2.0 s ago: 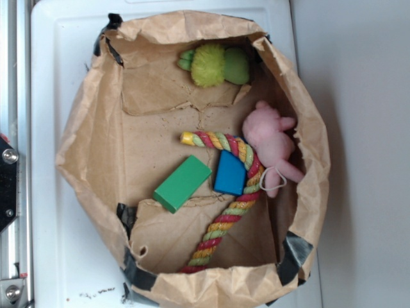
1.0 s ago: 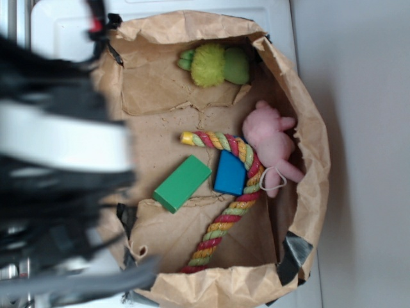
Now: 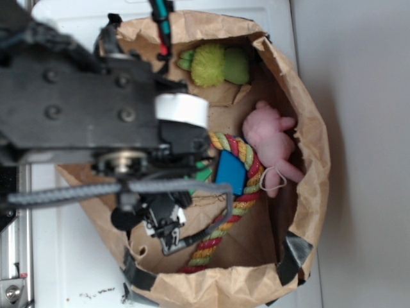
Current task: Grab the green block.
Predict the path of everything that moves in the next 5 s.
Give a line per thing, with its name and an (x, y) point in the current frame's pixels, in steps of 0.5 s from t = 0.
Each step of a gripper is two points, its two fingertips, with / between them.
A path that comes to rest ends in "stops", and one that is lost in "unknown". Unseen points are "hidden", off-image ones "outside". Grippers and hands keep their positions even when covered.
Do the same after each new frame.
robot gripper: (176, 207)/(151, 139) (172, 206)/(144, 139) (177, 204)/(145, 139) (201, 197)/(168, 141) (213, 195)/(181, 144) (217, 197)/(186, 146) (224, 201)/(192, 150) (226, 198)/(193, 147) (227, 194)/(194, 144) (216, 196)/(182, 145) (212, 199)/(178, 147)

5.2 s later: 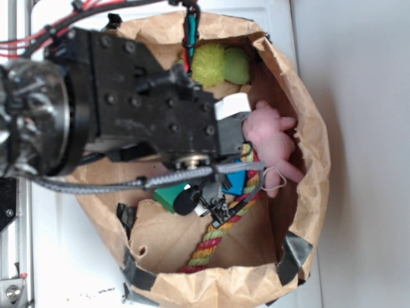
green block: (183, 184) (183, 184) (183, 184) (198, 185) (198, 184) hidden (199, 184) (199, 184) (199, 184) hidden hidden
robot gripper: (210, 200)/(177, 148) (190, 205)/(154, 153) (174, 219)/(133, 166) (170, 237)/(128, 179) (186, 234)/(149, 176) (201, 229)/(171, 174) (222, 207)/(191, 155) (242, 203)/(210, 153) (257, 206)/(225, 158) (258, 217)/(225, 173) (261, 222)/(223, 181)

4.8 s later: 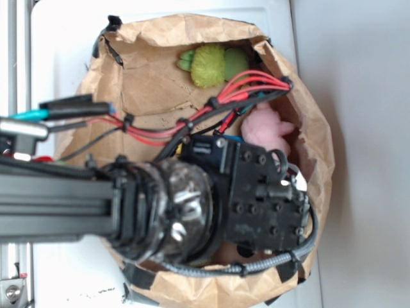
robot gripper: (258, 221)/(222, 180) (266, 222)/(224, 184) (266, 217)/(224, 180) (262, 207)/(219, 170) (254, 204)/(210, 164) (244, 202)/(201, 159) (234, 200)/(191, 154) (231, 191)/(183, 148) (235, 183)/(182, 146) (237, 192)/(180, 160) (237, 194)/(178, 166)

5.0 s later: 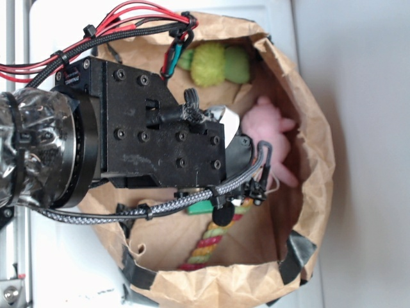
robot gripper: (237, 194)/(178, 166) (235, 208)/(175, 181) (243, 213)/(183, 187) (247, 210)/(186, 186) (245, 210)/(184, 187) (244, 210)/(183, 187) (242, 210)/(182, 187) (241, 211)/(181, 188) (241, 211)/(181, 189) (240, 210)/(182, 190) (236, 207)/(185, 191)

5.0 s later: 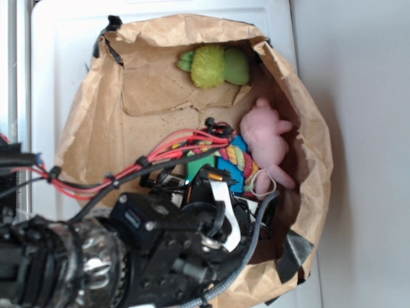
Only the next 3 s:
green block: (201, 185) (205, 184) (200, 184) (189, 182) (199, 166) (201, 131) (174, 97)
robot gripper: (236, 207)/(185, 191) (226, 203)/(189, 193) (215, 201)/(183, 193) (203, 197)/(171, 185) (215, 180)/(183, 162) (220, 147)/(188, 123) (191, 118)/(173, 82)

